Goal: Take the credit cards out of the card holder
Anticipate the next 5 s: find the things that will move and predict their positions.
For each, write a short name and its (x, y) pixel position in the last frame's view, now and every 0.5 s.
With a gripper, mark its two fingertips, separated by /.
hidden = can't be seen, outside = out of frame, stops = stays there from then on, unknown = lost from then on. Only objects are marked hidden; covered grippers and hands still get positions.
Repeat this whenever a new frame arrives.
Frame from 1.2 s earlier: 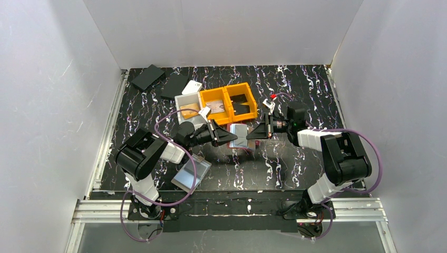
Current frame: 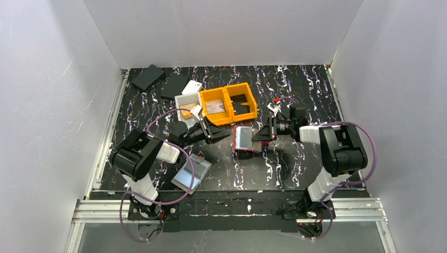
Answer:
red card holder: (248, 139) (251, 150) stops
black credit card: (246, 138) (245, 150) (244, 150) (245, 150) (245, 150) (247, 150) (249, 149) (251, 148) (254, 146) (257, 144) (257, 142)
left gripper: (230, 131)/(230, 135) (236, 145)/(235, 148) (238, 145)/(238, 148) (239, 146)/(238, 149) (238, 148)/(237, 150) (238, 148)/(237, 150) (238, 149)/(237, 151) (238, 149)/(237, 151) (236, 149)/(235, 152) (233, 148)/(231, 152) (242, 144)/(239, 149)
right gripper: (251, 138)/(252, 140) (249, 148)/(250, 151) (249, 149)/(250, 152) (249, 150)/(250, 152) (250, 149)/(250, 152) (252, 149)/(252, 152) (255, 148)/(255, 150) (257, 146)/(258, 149) (260, 144)/(261, 146) (263, 141)/(265, 143) (263, 139)/(264, 141)

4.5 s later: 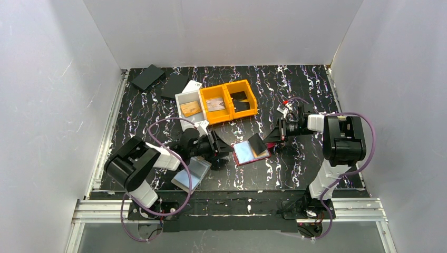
black credit card: (257, 144) (257, 142) (256, 140) (256, 139) (250, 140) (237, 142) (236, 144) (244, 145) (249, 146) (250, 141) (250, 137)
left gripper: (233, 148)/(231, 152) (242, 144)/(240, 148) (250, 140)/(248, 145) (254, 139)/(252, 143) (247, 141)/(245, 144) (234, 142)/(234, 145) (233, 144)/(233, 147) (241, 147)/(244, 150) (243, 147)/(248, 152) (234, 144)/(242, 156) (235, 151)/(243, 161)
right gripper: (263, 140)/(265, 143) (263, 139)/(264, 141) (263, 137)/(264, 139) (262, 137)/(264, 139) (265, 137)/(267, 140) (267, 138)/(269, 142) (257, 143)/(261, 147) (252, 146)/(254, 148) (251, 143)/(253, 146) (254, 140)/(255, 143) (255, 139)/(257, 142)

